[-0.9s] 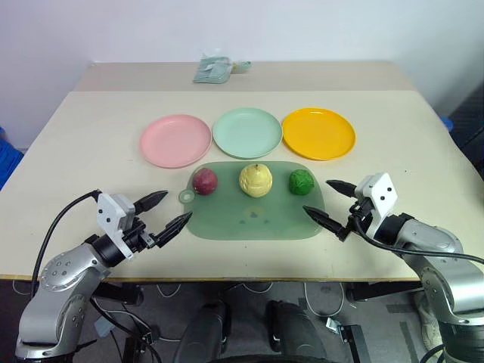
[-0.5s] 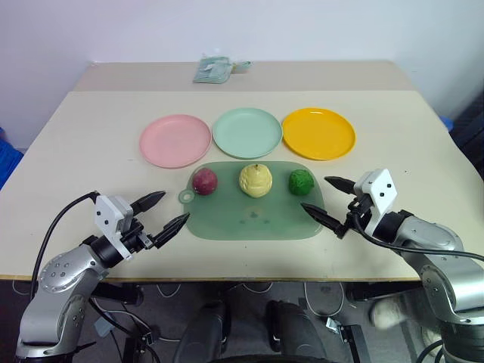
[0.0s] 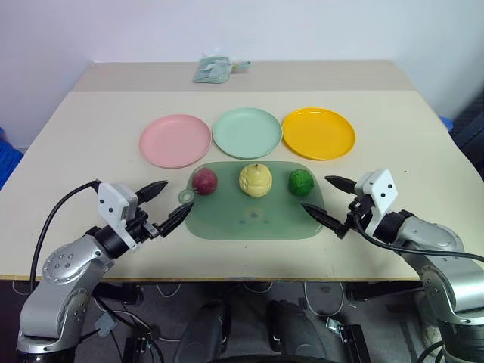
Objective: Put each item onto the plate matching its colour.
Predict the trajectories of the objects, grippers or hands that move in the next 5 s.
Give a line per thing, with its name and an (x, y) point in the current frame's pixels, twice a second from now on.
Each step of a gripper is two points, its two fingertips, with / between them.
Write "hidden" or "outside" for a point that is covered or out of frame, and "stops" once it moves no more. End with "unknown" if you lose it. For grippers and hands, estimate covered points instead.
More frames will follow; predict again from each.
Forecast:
dark red round fruit: (205, 181) (205, 180) (206, 178) (206, 178) (206, 178) (212, 175) (200, 156) (170, 139) (167, 126) (179, 123) (184, 123)
left gripper: (168, 181)/(194, 201) (175, 178)/(194, 189) (185, 176)/(194, 178) (190, 172)/(197, 174) (186, 159)/(210, 168) (198, 168)/(221, 177) (187, 155)/(210, 159) (160, 135)/(186, 139) (180, 142)/(207, 150) (196, 167)/(219, 187) (190, 189)/(209, 216)
right gripper: (324, 177)/(300, 203) (326, 179)/(301, 205) (327, 181)/(303, 206) (327, 179)/(302, 203) (326, 176)/(301, 201) (326, 180)/(301, 204) (327, 178)/(302, 202) (325, 175)/(300, 199) (312, 168)/(287, 195) (282, 165)/(261, 194) (260, 160)/(242, 189)

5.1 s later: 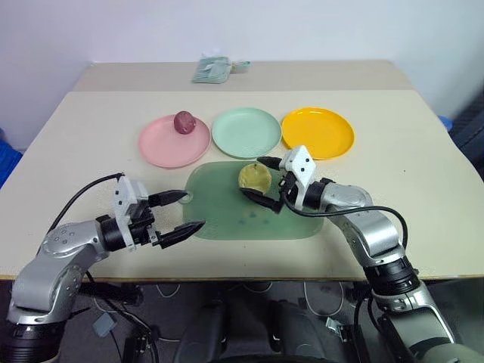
yellow pear: (255, 180) (253, 181) (256, 168) (279, 141) (298, 137) (311, 133) stops
green lime: hidden hidden (299, 181) (298, 181) (296, 181) (296, 181) (295, 181) (286, 169) (249, 129) (242, 142) (244, 143)
left gripper: (188, 193)/(206, 222) (182, 197)/(200, 228) (181, 197)/(199, 228) (183, 188)/(204, 217) (186, 182)/(209, 209) (190, 176)/(212, 204) (192, 178)/(214, 206) (189, 183)/(212, 210) (183, 187)/(207, 213) (171, 192)/(200, 216) (167, 183)/(197, 204)
right gripper: (256, 159)/(239, 188) (256, 162)/(238, 187) (260, 150)/(245, 170) (285, 115)/(266, 136) (307, 101)/(285, 122) (312, 124)/(292, 145) (300, 160)/(281, 178) (291, 159)/(271, 174) (257, 115)/(235, 131) (255, 111)/(232, 129) (286, 124)/(263, 146)

